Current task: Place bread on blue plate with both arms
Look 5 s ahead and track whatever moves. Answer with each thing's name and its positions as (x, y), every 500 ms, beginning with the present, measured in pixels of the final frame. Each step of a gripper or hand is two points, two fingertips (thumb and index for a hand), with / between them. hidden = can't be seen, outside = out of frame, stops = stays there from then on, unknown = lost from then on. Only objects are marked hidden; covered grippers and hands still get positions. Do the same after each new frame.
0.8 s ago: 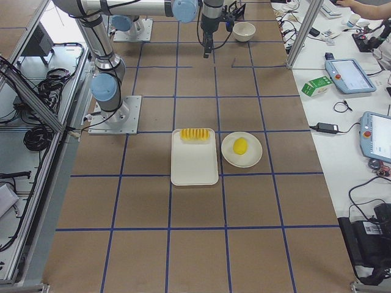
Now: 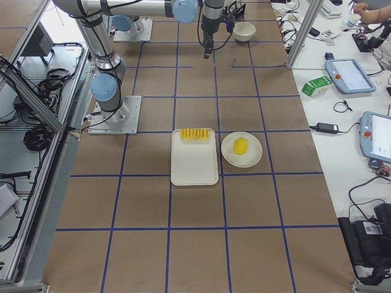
yellow ridged bread: (195, 134) (195, 134) (195, 134) (195, 134) (195, 134) (195, 134) (195, 134) (195, 135) (201, 120) (208, 102) (216, 84)
blue plate: hidden hidden (207, 2) (207, 2) (207, 2) (207, 2) (207, 2) (207, 2) (205, 4) (203, 7) (201, 11)
right gripper: (206, 59)/(207, 55) (208, 80)/(209, 76) (208, 104)/(209, 99) (204, 131)/(205, 126) (203, 136)/(203, 130) (201, 140)/(202, 133) (200, 143)/(201, 135) (200, 140)/(201, 134) (207, 124)/(208, 119) (215, 105)/(216, 100) (222, 85)/(224, 81)
human hand: (354, 12)/(353, 8) (358, 21)/(355, 18) (361, 27)/(357, 25) stops

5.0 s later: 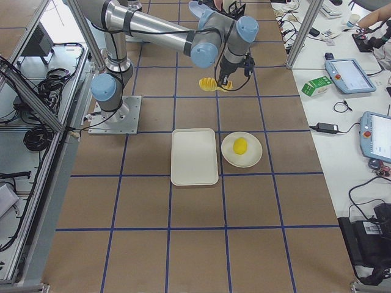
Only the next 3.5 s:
yellow ridged bread: (216, 85) (220, 61) (218, 57) (216, 57) (216, 58) (214, 62) stops
blue plate: (200, 10) (212, 40) (214, 54) (214, 63) stops
right gripper: (222, 86)/(224, 82) (224, 61)/(225, 58) (222, 58)/(223, 54) (220, 58)/(221, 54) (219, 60)/(220, 56) (218, 62)/(218, 57) (215, 61)/(216, 57) (211, 58)/(212, 54)
left gripper: (199, 4)/(201, 5) (211, 31)/(211, 34) (214, 44)/(214, 47) (215, 53)/(215, 55) (215, 50)/(215, 53) (215, 40)/(215, 43) (215, 34)/(215, 37) outside

